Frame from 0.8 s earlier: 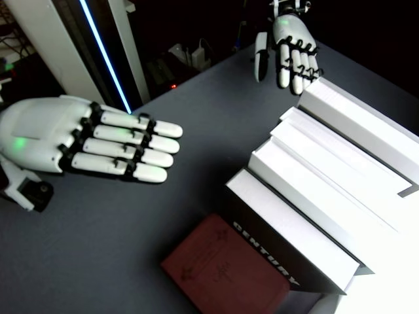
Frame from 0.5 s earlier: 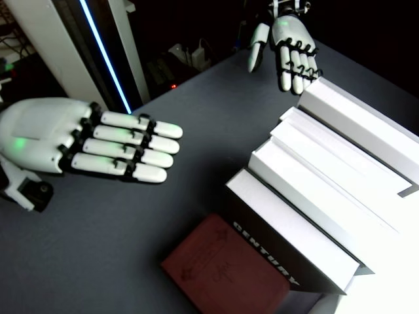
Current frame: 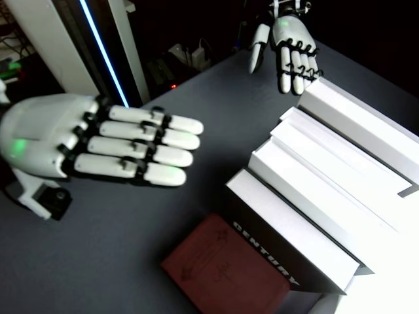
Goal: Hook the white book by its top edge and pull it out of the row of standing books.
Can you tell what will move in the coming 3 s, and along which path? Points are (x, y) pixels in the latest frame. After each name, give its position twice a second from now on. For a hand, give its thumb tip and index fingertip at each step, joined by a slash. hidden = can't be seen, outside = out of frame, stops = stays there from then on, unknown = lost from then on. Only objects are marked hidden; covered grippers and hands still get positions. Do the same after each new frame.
white book with black cover patch: (308, 213) (308, 213) (307, 209) (263, 173) (245, 179) (244, 183) (244, 183)
left robot hand: (133, 124)/(202, 128) (183, 128)/(279, 134) (198, 125)/(295, 134) (160, 108)/(223, 110) (140, 115)/(175, 131) (117, 124)/(146, 146) (101, 130)/(129, 152)
right robot hand: (251, 72)/(285, 92) (252, 76)/(284, 95) (252, 75)/(285, 97) (255, 69)/(294, 89) (258, 68)/(299, 86) (258, 69)/(302, 81) (258, 70)/(303, 78)

